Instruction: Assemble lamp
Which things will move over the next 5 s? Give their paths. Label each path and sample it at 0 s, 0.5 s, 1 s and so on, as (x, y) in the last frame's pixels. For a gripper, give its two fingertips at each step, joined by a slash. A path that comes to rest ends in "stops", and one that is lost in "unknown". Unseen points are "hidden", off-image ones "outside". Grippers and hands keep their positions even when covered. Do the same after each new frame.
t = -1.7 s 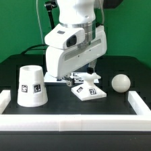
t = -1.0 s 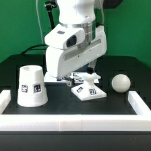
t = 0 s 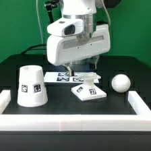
white square lamp base: (89, 88) (89, 88) (89, 88) (88, 88) (88, 89) (91, 91) (104, 97) (115, 103) (121, 106) (123, 107) (123, 107)
gripper: (72, 76)/(91, 70) (79, 74)/(99, 70) (78, 77)/(98, 73) (78, 81)/(97, 77) (80, 81)/(95, 78) (83, 82)/(99, 79) (95, 89)/(113, 86) (105, 95)/(125, 92) (111, 98)/(132, 96) (113, 100)/(135, 98) (109, 97)/(137, 93)

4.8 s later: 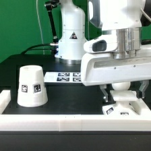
gripper: (112, 101)/(136, 98) (103, 81)/(129, 79) (108, 71)/(131, 69) (109, 72)/(131, 69) (111, 72)/(134, 71) (112, 75)/(135, 75) (110, 78)/(133, 78) (105, 76)/(128, 77) (106, 74)/(129, 74) (108, 76)/(131, 77) (109, 79)/(131, 80)

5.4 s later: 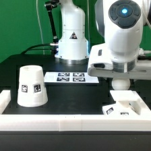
white light bulb: (121, 83) (121, 83) (118, 78) (114, 72) (110, 67) (108, 64) (109, 64) (110, 63) (115, 61) (119, 60) (121, 63)
gripper: (109, 82)/(131, 83) (111, 85)/(132, 86) (111, 84)/(129, 85) (103, 70)/(122, 68) (101, 71)/(121, 68) (97, 68)/(119, 64) (95, 68)/(118, 66) (98, 63)/(121, 61) (105, 60)/(128, 58) (106, 60)/(129, 59) (110, 63)/(134, 62)

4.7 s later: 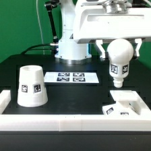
white light bulb: (120, 60) (122, 64) (125, 67) (124, 70) (124, 72) (124, 73) stops
gripper: (108, 60)/(131, 59) (110, 63)/(134, 62) (113, 68)/(136, 66) (114, 72)/(137, 71) (113, 73)/(136, 73) (112, 73)/(135, 72) (110, 73)/(137, 73) (109, 64)/(136, 64) (108, 68)/(134, 67) (111, 71)/(137, 67) (110, 72)/(137, 68)

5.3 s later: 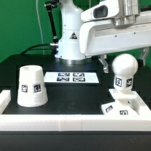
gripper: (111, 71)/(138, 67) (112, 71)/(134, 67) (110, 71)/(134, 68) (112, 69)/(135, 69) (116, 69)/(134, 71) (117, 69)/(135, 72) (113, 70)/(138, 71) (111, 72)/(139, 71) (113, 72)/(140, 69) (117, 74)/(136, 69) (120, 74)/(134, 70)

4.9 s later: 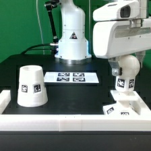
gripper: (119, 74)/(135, 69) (119, 74)/(134, 70) (114, 74)/(137, 71) (113, 73)/(137, 71) (115, 72)/(136, 73) (117, 71)/(132, 73) (118, 70)/(133, 74) (115, 71)/(139, 73) (112, 73)/(141, 71) (113, 74)/(139, 71) (117, 75)/(137, 71)

